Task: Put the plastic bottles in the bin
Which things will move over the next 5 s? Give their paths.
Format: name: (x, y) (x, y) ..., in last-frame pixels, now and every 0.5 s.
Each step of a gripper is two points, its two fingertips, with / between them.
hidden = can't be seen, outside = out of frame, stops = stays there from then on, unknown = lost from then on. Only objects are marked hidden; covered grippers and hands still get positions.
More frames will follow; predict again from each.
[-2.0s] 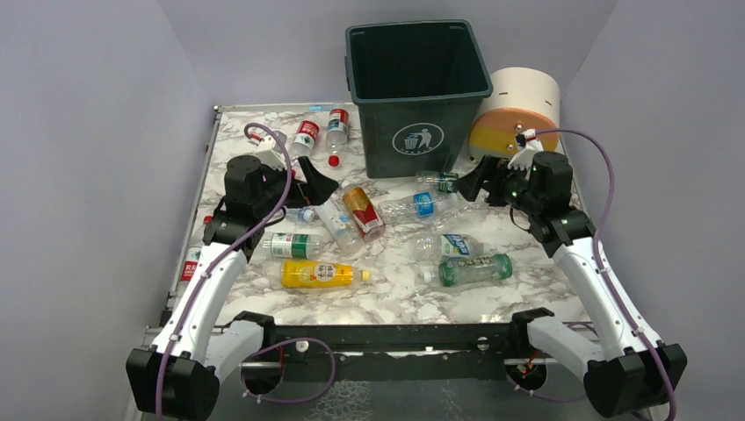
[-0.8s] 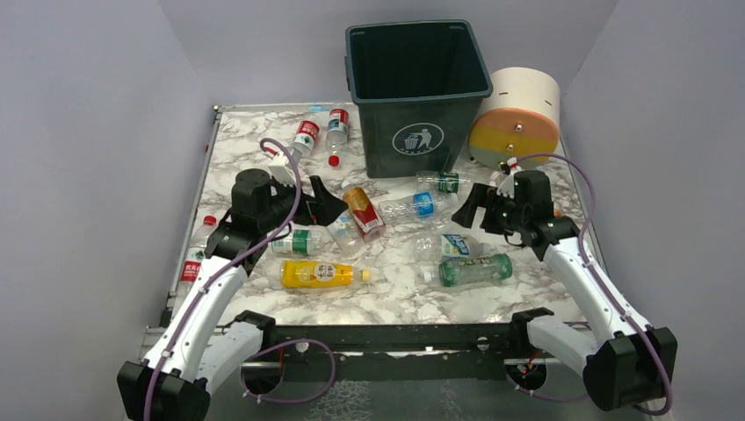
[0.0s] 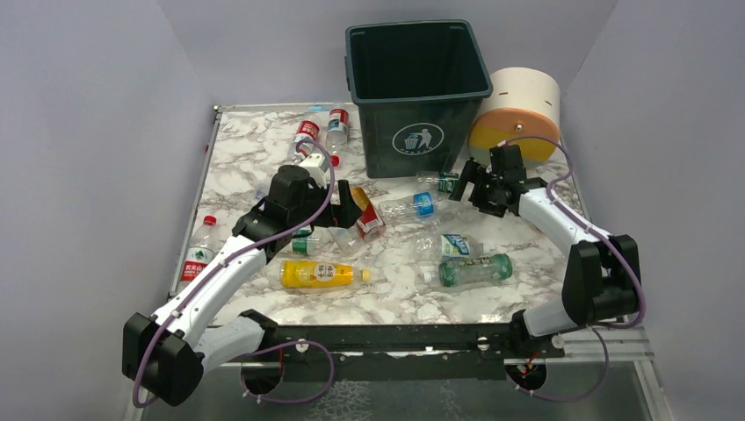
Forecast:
clear unlabeled bottle: (468, 212) (468, 212) (467, 213) (462, 216) (466, 204) (479, 179) (496, 149) (500, 120) (488, 79) (464, 49) (436, 39)
robot's right gripper: (451, 197)/(480, 209) (450, 197)/(477, 212) (449, 205)/(475, 219) (451, 209)/(472, 220) (456, 196)/(475, 206) (466, 172)/(485, 183) (484, 142)/(503, 152) (495, 114)/(514, 124) (478, 78)/(495, 86) (451, 47)/(465, 55) (427, 32)/(440, 38)

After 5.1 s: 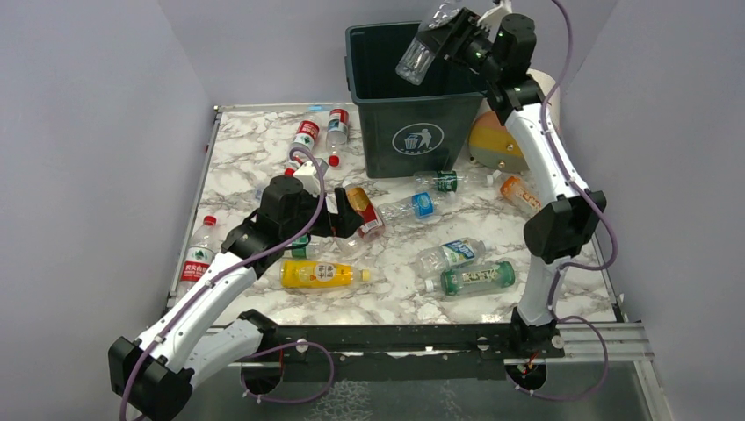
clear unlabeled bottle: (430, 37) (387, 62) hidden hidden hidden hidden hidden hidden hidden hidden hidden
clear bottle with blue-green label: (451, 256) (451, 256) (451, 256) (451, 256) (451, 256) (451, 256) (451, 256) (448, 254) (444, 251) (444, 251) (452, 228)
robot's left gripper: (334, 215)/(363, 219) (334, 216)/(363, 220) (333, 211)/(362, 216) (328, 220)/(356, 224) (332, 234)/(359, 237) (329, 248)/(353, 249) stops
robot's right gripper: (416, 37)/(429, 42) (382, 54)/(406, 58) (400, 56)/(428, 59) (434, 113)/(463, 111) (439, 183)/(467, 187) (445, 235)/(473, 247) (450, 246)/(475, 263) (443, 241)/(469, 258) (437, 233)/(464, 250) (441, 235)/(459, 245) (444, 211)/(463, 222)

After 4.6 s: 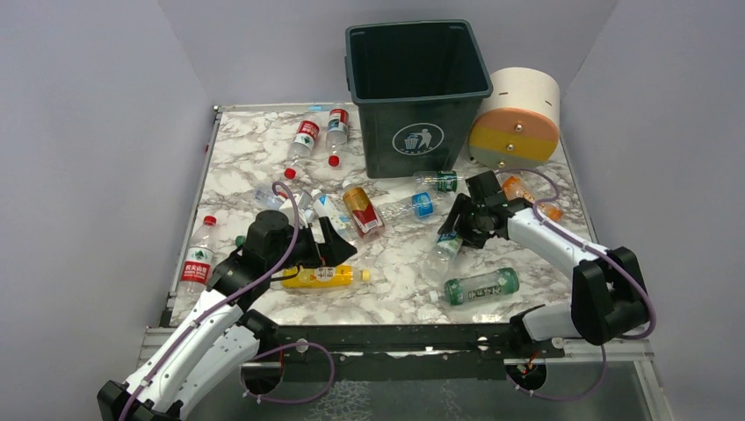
clear bottle with blue-green label: (445, 250) (455, 220) (465, 189) (471, 153) (456, 99) (439, 49) (424, 40) hidden hidden hidden hidden
green tea bottle: (476, 287) (473, 279) (470, 270) (468, 264) stops
robot's left gripper: (330, 250)/(356, 249) (332, 244)/(357, 243) (342, 234)/(367, 234) (358, 236)/(382, 239) (359, 242)/(382, 244) (357, 241)/(381, 244) (353, 243)/(378, 245) stops
robot's right gripper: (442, 231)/(461, 242) (447, 205)/(465, 215) (463, 174)/(482, 184) (472, 139)/(491, 147) (453, 86)/(471, 95) (441, 21)/(458, 29) (416, 27)/(440, 35) (420, 38)/(449, 47) (446, 57)/(480, 63) (450, 128)/(482, 132) (445, 167)/(474, 172)

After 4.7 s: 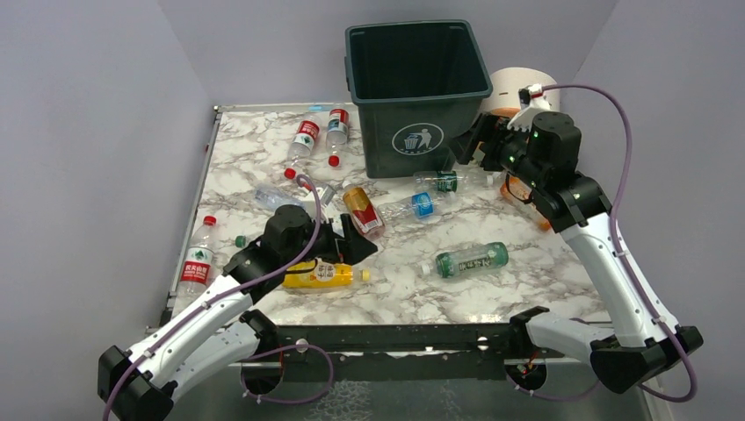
green tea bottle: (467, 261) (467, 261) (467, 261) (467, 261) (467, 261) (467, 261) (467, 261) (463, 258) (461, 254) (458, 249) (460, 244)
robot's right gripper: (448, 141)/(480, 145) (443, 185)/(472, 192) (448, 203)/(478, 217) (443, 213)/(472, 231) (461, 228)/(487, 250) (472, 257)/(498, 284) (462, 254)/(487, 281) (452, 241)/(477, 266) (449, 241)/(475, 262) (450, 239)/(467, 251) (452, 238)/(470, 248)

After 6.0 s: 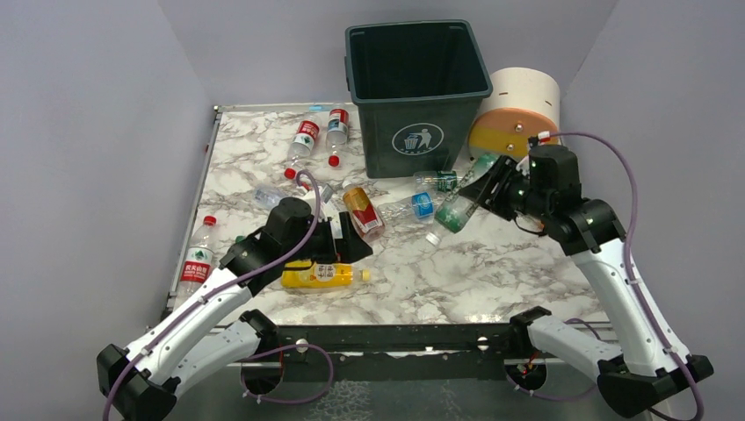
green tea bottle: (464, 198) (466, 143) (453, 89) (432, 58) (405, 76) (390, 85) hidden hidden hidden hidden hidden
robot's right gripper: (463, 191)/(477, 200) (463, 138)/(476, 147) (453, 80)/(465, 90) (429, 42)/(440, 53) (413, 35)/(429, 50) (410, 35)/(433, 53) (438, 70)/(465, 85) (464, 145)/(495, 161) (482, 176)/(512, 198) (523, 169)/(546, 196) (540, 165)/(560, 193)

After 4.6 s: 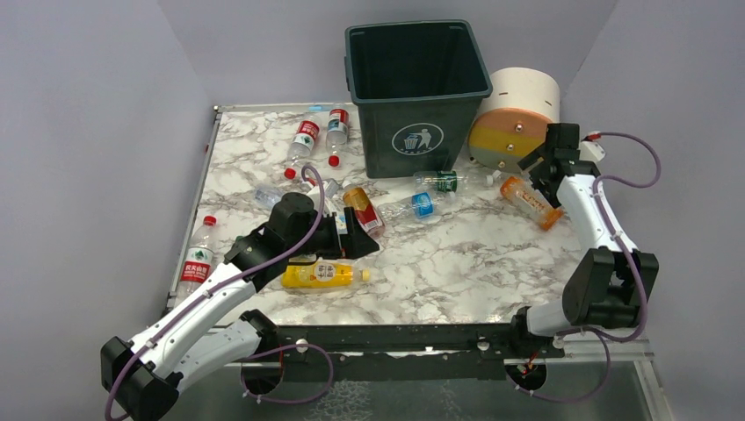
orange bottle with white cap: (529, 201) (529, 201) (529, 201) (516, 208) (510, 210) (502, 210) (503, 211) (511, 212) (510, 212) (507, 211) (498, 216)
robot's right gripper: (528, 169)/(550, 197) (542, 164)/(561, 193) (539, 176)/(556, 199) (528, 200)/(543, 218) (516, 199)/(531, 218) (488, 199)/(505, 216) (501, 183)/(523, 197) (500, 195)/(526, 207) (502, 205)/(528, 215) (501, 213)/(518, 219) (490, 215)/(504, 221)

